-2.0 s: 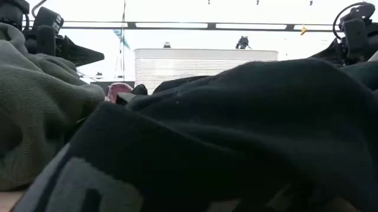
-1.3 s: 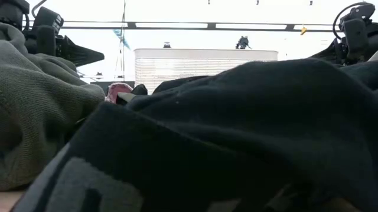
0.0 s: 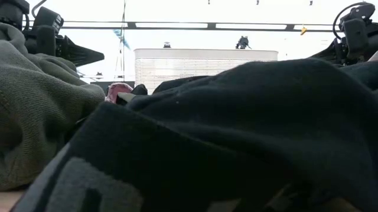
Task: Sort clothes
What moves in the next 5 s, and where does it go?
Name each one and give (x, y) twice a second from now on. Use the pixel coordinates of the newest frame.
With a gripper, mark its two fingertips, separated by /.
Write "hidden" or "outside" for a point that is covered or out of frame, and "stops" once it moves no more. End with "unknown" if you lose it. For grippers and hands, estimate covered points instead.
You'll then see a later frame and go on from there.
robot's right gripper: (299, 62)/(299, 62) (299, 62)/(299, 63) (299, 62)/(299, 63) (299, 62)/(299, 63) (299, 60)/(299, 60) (298, 47)/(298, 48) (301, 42)/(301, 42) outside outside outside outside

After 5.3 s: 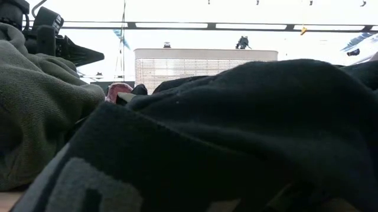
beige boxer shorts: (375, 62) (375, 62) (375, 62) (375, 62) (375, 62) (375, 62) (375, 61) (373, 58) (372, 55) (352, 46) (320, 31)
black boxer shorts with grey lettering: (223, 144) (223, 144) (223, 144) (223, 144) (223, 144) (223, 144) (223, 144) (223, 144) (223, 144) (223, 141) (223, 135)

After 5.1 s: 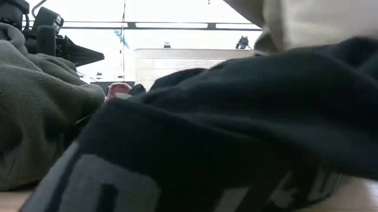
beige boxer shorts: (313, 28) (279, 27) (244, 26) (210, 25) (206, 47) (201, 69) hidden hidden hidden hidden hidden
robot's right gripper: outside outside outside outside (196, 17)/(197, 18) (199, 83)/(199, 83) (199, 118)/(200, 119) (199, 122)/(203, 122) (194, 80)/(202, 85) outside/(214, 11) outside

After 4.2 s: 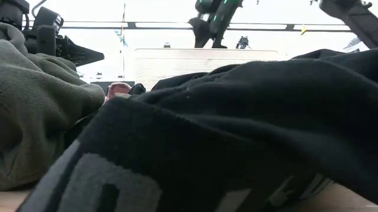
black boxer shorts with grey lettering: (223, 140) (223, 140) (223, 140) (223, 140) (223, 140) (219, 140) (210, 139) (198, 126) (189, 107) stops
pink garment: (119, 94) (119, 94) (119, 94) (119, 94) (119, 94) (118, 93) (114, 91) (112, 90) hidden hidden hidden
robot's right gripper: (196, 51)/(206, 59) outside outside (279, 26)/(279, 38) (298, 68)/(286, 76) (262, 82)/(250, 82) (231, 130)/(224, 127) (212, 68)/(211, 69) outside outside outside

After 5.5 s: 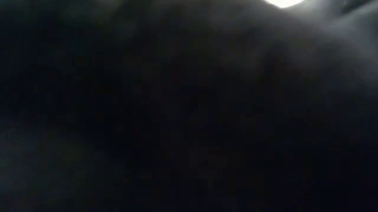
robot's left gripper: (109, 55)/(109, 54) (109, 55)/(109, 54) (109, 55)/(109, 54) (109, 55)/(109, 54) (109, 55)/(109, 54) (109, 55)/(109, 54) (103, 26)/(102, 21) (102, 27)/(102, 20) (102, 34)/(101, 29) (95, 3)/outside outside
robot's right gripper: (194, 14)/(194, 15) (198, 71)/(199, 71) (207, 93)/(210, 94) (213, 46)/(218, 51) outside/(240, 0) outside outside outside outside outside outside

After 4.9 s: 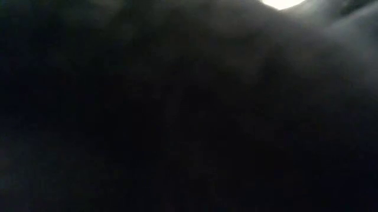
robot's left gripper: outside outside (83, 0)/outside (85, 38)/(82, 30) (93, 85)/(93, 82) (100, 115)/(103, 113) (77, 128)/(77, 128) (94, 60)/(94, 60) (100, 8)/(100, 8) outside outside
robot's right gripper: outside outside outside outside outside outside outside outside outside outside outside/(328, 3)

